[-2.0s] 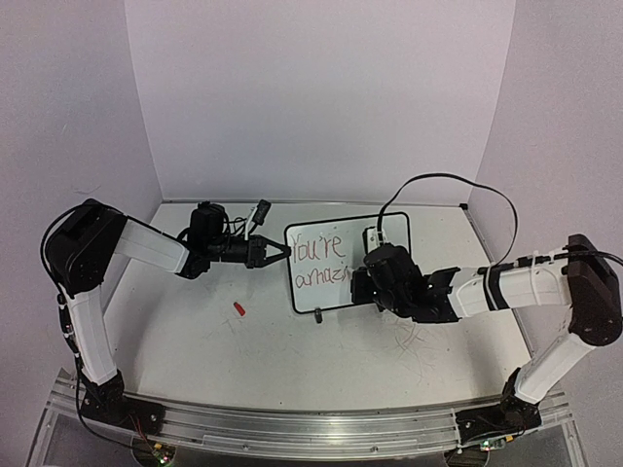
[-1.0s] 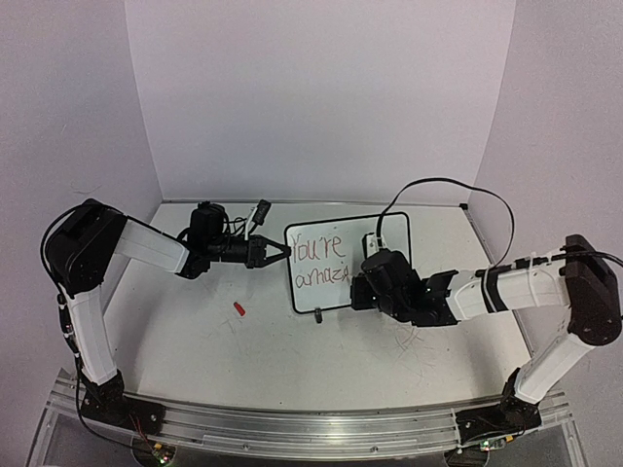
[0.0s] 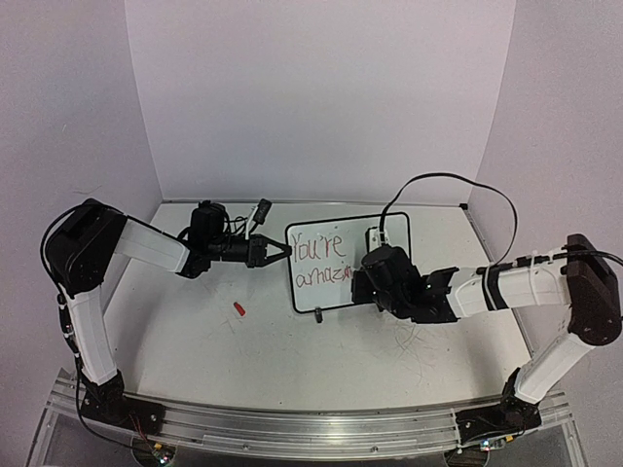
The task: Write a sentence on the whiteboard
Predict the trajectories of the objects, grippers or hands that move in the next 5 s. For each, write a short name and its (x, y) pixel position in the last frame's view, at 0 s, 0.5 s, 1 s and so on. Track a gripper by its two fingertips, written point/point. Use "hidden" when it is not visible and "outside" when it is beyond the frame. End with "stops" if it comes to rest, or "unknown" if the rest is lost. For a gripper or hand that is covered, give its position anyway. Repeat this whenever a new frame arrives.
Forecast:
white marker with red tip: (357, 272) (360, 279) (369, 269) (368, 268) (366, 271) (365, 274) (366, 273) (366, 268) (366, 272) (363, 284) (359, 288)
robot's right gripper: (359, 274)/(362, 274) (362, 284)/(365, 284) (369, 272)/(372, 272) (368, 271)/(371, 271) (366, 271)/(369, 272) (365, 279)/(367, 279) (368, 279)/(370, 279) (368, 269)/(371, 269) (367, 277)/(370, 277) (364, 290)/(367, 290) (352, 291)/(355, 291)

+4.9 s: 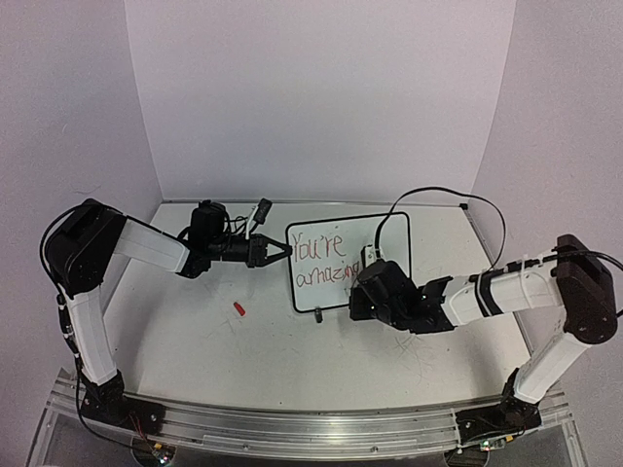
white marker with red tip: (355, 290) (386, 276) (390, 272) (387, 269) (384, 266) (382, 260) (381, 262) (386, 269) (391, 276) (382, 272) (383, 270)
robot's right gripper: (355, 294)/(358, 293) (383, 279)/(386, 279) (388, 275)/(391, 274) (393, 272)/(395, 272) (385, 272)/(388, 272) (380, 261)/(383, 261) (380, 264)/(383, 264) (381, 276)/(384, 276) (388, 280)/(391, 280) (378, 275)/(380, 275) (378, 271)/(381, 271)

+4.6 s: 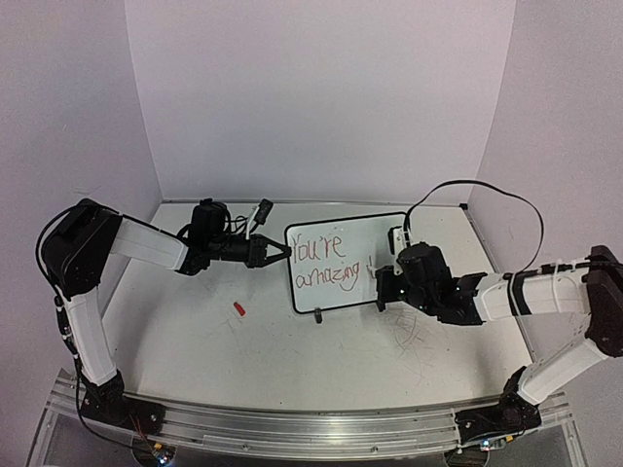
white marker with red tip: (381, 271) (383, 270) (386, 269) (388, 268) (390, 271) (391, 276) (390, 277) (388, 268) (391, 265) (401, 269) (400, 271)
robot's right gripper: (378, 273)/(381, 273) (382, 270)/(385, 270) (391, 271)/(394, 271) (386, 269)/(388, 269) (388, 271)/(391, 271) (389, 278)/(392, 278) (389, 282)/(391, 282) (388, 270)/(391, 270) (392, 267)/(395, 267) (400, 270)/(403, 270) (399, 274)/(401, 274)

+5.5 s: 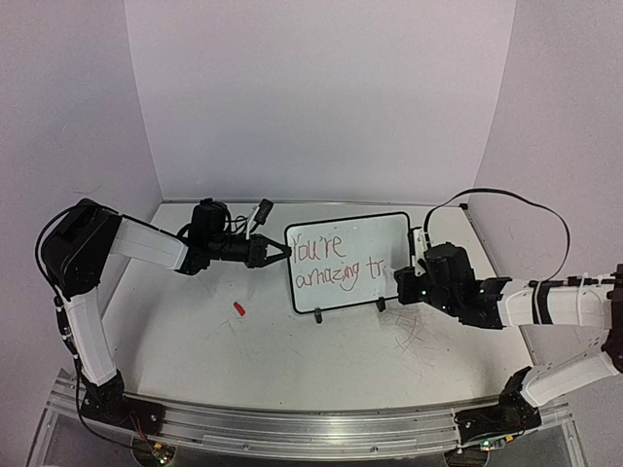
white marker with red tip: (399, 272) (397, 270) (396, 269) (396, 272) (396, 275) (397, 276) (398, 274) (398, 269) (399, 265) (402, 262) (405, 259)
robot's right gripper: (397, 274)/(399, 274) (396, 272)/(398, 272) (394, 270)/(397, 270) (395, 272)/(397, 272) (394, 277)/(397, 277) (395, 279)/(397, 279) (399, 276)/(401, 276) (399, 267)/(402, 267) (399, 274)/(402, 274) (403, 275)/(406, 275) (404, 262)/(406, 262)

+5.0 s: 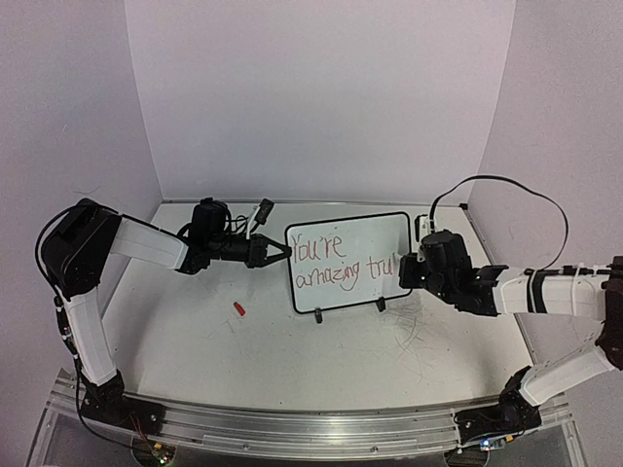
white marker with red tip: (405, 259) (404, 261) (405, 266) (407, 275) (412, 269) (409, 267) (410, 270) (411, 261) (411, 261) (412, 271) (412, 279)
robot's right gripper: (404, 260)/(406, 260) (403, 258)/(405, 258) (404, 272)/(407, 272) (407, 279)/(409, 279) (408, 269)/(411, 269) (407, 269)/(409, 269) (409, 276)/(411, 276) (410, 263)/(412, 264) (410, 263)/(413, 263) (410, 275)/(413, 275) (410, 283)/(413, 283)

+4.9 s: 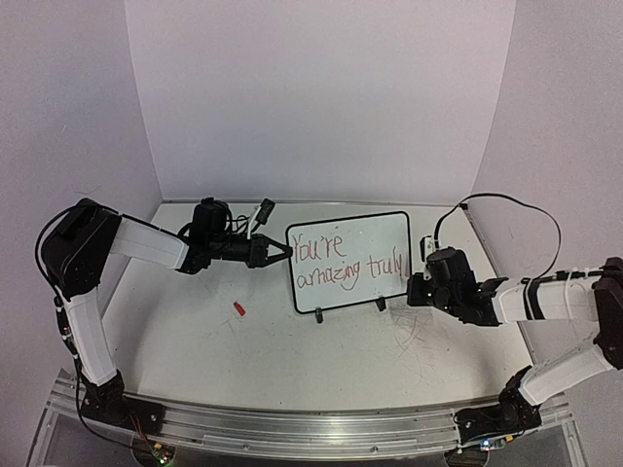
white marker with red tip: (413, 278) (412, 279) (406, 282) (416, 275) (417, 276) (417, 278) (439, 250) (433, 251) (424, 252) (419, 247) (426, 241)
robot's left gripper: (291, 253)/(291, 253) (291, 253)/(291, 253) (291, 253)/(291, 253) (290, 253)/(291, 253) (290, 253)/(291, 253) (291, 253)/(291, 253) (288, 254)/(289, 254) (282, 258)/(285, 260) (250, 246)/(266, 247) (230, 288)/(252, 277) (229, 315)/(250, 308)
robot's right gripper: (410, 282)/(413, 282) (409, 284)/(412, 284) (403, 287)/(406, 287) (413, 279)/(415, 279) (416, 281)/(418, 281) (416, 283)/(419, 283) (436, 252)/(438, 253) (432, 249)/(435, 249) (421, 253)/(424, 253) (414, 251)/(416, 250) (425, 238)/(428, 238)

